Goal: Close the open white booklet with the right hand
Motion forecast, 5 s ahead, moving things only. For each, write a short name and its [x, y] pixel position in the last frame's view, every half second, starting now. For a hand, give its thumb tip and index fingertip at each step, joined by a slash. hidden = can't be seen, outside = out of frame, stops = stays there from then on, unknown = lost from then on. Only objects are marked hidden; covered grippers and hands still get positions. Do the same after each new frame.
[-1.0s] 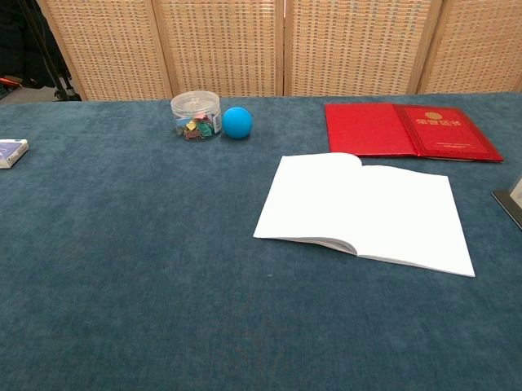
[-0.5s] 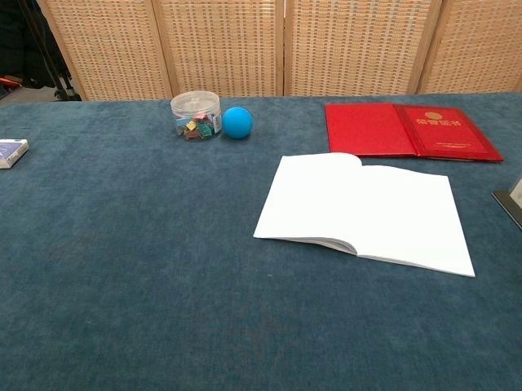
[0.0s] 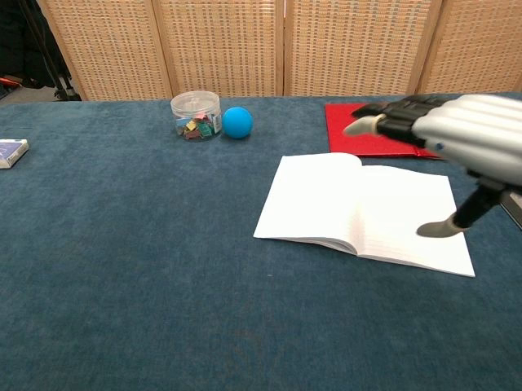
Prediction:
white booklet with yellow stripe: [364, 211] [364, 211] [364, 211] [364, 211] [364, 211] [364, 211] [365, 205] [371, 199] [385, 191] [414, 184] [439, 182]
right robot hand: [418, 231]/[344, 132] [329, 266]/[264, 191] [308, 256]/[257, 197] [310, 248]/[262, 196] [312, 252]/[265, 200] [311, 249]/[266, 196] [307, 227]/[271, 189] [316, 211]/[284, 175] [340, 193]/[312, 155] [396, 175]/[392, 132] [420, 191]/[448, 125]

